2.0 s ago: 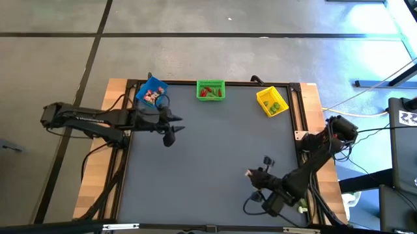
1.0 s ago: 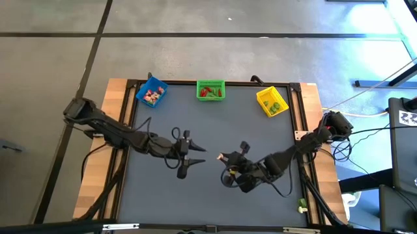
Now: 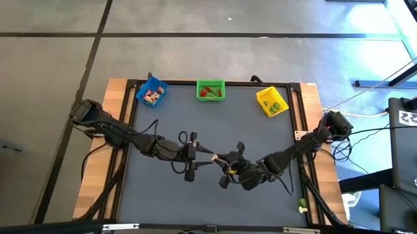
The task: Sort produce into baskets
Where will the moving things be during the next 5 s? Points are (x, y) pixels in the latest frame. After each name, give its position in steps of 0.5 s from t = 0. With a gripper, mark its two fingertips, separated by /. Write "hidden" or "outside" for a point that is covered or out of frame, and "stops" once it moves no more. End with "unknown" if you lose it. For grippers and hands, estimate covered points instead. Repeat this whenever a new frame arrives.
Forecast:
pink and white toy vegetable: (214, 157) (214, 157) (213, 154) (206, 146) hidden hidden hidden hidden hidden hidden (155, 96)
robot's left gripper: (213, 154)/(213, 163) (213, 157)/(213, 160) (213, 158)/(213, 159) (202, 143)/(202, 144) (174, 117)/(174, 117) (158, 98)/(158, 99) (152, 97)/(153, 97) (150, 97)/(152, 99) (151, 95)/(156, 100) (158, 100)/(166, 108) (176, 116)/(180, 126)
robot's right gripper: (213, 158)/(214, 156) (213, 158)/(214, 156) (212, 160)/(215, 155) (229, 186)/(231, 176) (238, 187)/(240, 178) stops

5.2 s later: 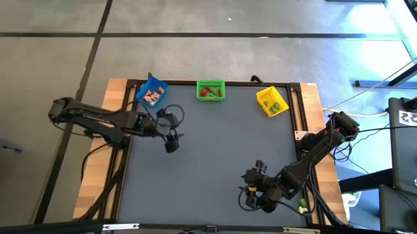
robot's left gripper: (180, 124)/(184, 134) (190, 140)/(192, 151) (198, 155)/(198, 166) stops
robot's right gripper: (239, 188)/(242, 178) (248, 197)/(252, 184) (270, 205)/(274, 194) (281, 218)/(285, 207) (298, 214)/(301, 202) (300, 205)/(303, 195) (304, 207)/(306, 196) (307, 206)/(307, 198) (299, 201)/(299, 200) (275, 193)/(275, 193) (267, 186)/(268, 184)

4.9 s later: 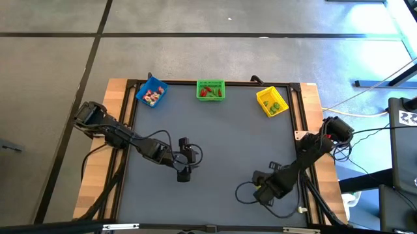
green toy vegetable: hidden hidden hidden hidden hidden hidden hidden (214, 159) (211, 161) (206, 163) (203, 163)
robot's right gripper: (268, 186)/(268, 185) (266, 192)/(268, 182) (268, 194)/(269, 184) (266, 197)/(267, 186) (264, 194)/(265, 189) (258, 190)/(258, 189) (239, 175)/(239, 174) (220, 160)/(220, 158) (209, 163)/(209, 162) (205, 164)/(205, 163) (202, 164)/(203, 163)

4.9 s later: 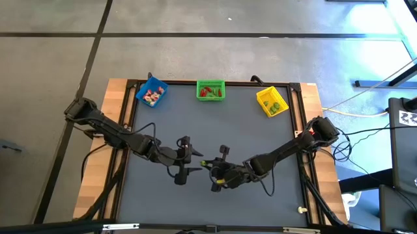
green toy vegetable: (203, 163) (203, 163) (197, 155) (190, 145) (184, 135) hidden hidden hidden hidden hidden hidden
robot's left gripper: (203, 157)/(202, 169) (203, 160)/(202, 166) (202, 162)/(202, 164) (199, 159)/(199, 161) (184, 136)/(185, 138) (164, 107)/(165, 108) (153, 96)/(155, 97) (148, 96)/(151, 97) (151, 96)/(158, 101) (160, 102)/(166, 108) (150, 101)/(157, 105)
robot's right gripper: (203, 164)/(203, 163) (201, 164)/(202, 163) (201, 164)/(201, 162) (208, 170)/(211, 159) (222, 185)/(224, 174) (226, 183)/(229, 173) (225, 182)/(228, 172) (225, 182)/(228, 172) (225, 184)/(228, 174) (232, 193)/(234, 183) (232, 191)/(234, 181)

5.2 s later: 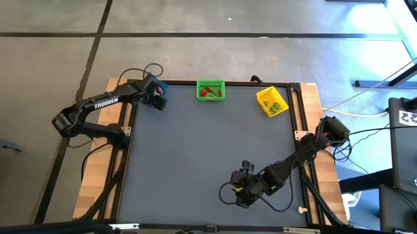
green toy vegetable: hidden hidden hidden hidden hidden hidden hidden hidden (196, 145) (203, 157) (203, 157)
blue basket: (151, 92) (152, 93) (154, 96) (156, 98) stops
robot's left gripper: (150, 97)/(157, 100) (149, 98)/(156, 101) (150, 101)/(156, 104) (157, 106)/(160, 108) (158, 109)/(159, 110) (156, 106)/(157, 107) (165, 105)/(165, 106) (184, 122)/(184, 124) (196, 147)/(196, 149) (203, 157)/(203, 159) (203, 156)/(203, 159)
robot's right gripper: (232, 190)/(234, 180) (232, 188)/(234, 179) (231, 188)/(234, 178) (231, 187)/(234, 177) (232, 185)/(234, 176) (232, 185)/(234, 175) (231, 180)/(234, 170) (222, 174)/(225, 164) (208, 164)/(210, 153) (204, 163)/(206, 151) (204, 160)/(204, 157)

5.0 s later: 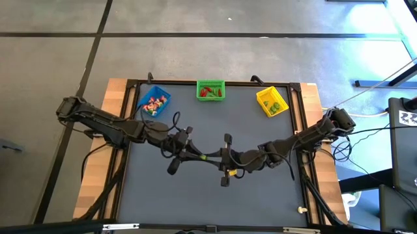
green toy vegetable: (203, 157) (208, 152) (226, 143) hidden hidden hidden hidden hidden hidden hidden hidden
robot's left gripper: (203, 156)/(203, 159) (203, 153)/(200, 162) (201, 150)/(199, 160) stops
robot's right gripper: (204, 160)/(204, 157) (208, 157)/(208, 155) (227, 146)/(228, 144) (250, 131)/(251, 130) (267, 112)/(269, 111) (273, 103)/(274, 102) (273, 104)/(275, 103) (272, 105)/(276, 103) (268, 111)/(273, 106) (258, 136)/(262, 131) (263, 162)/(268, 154)

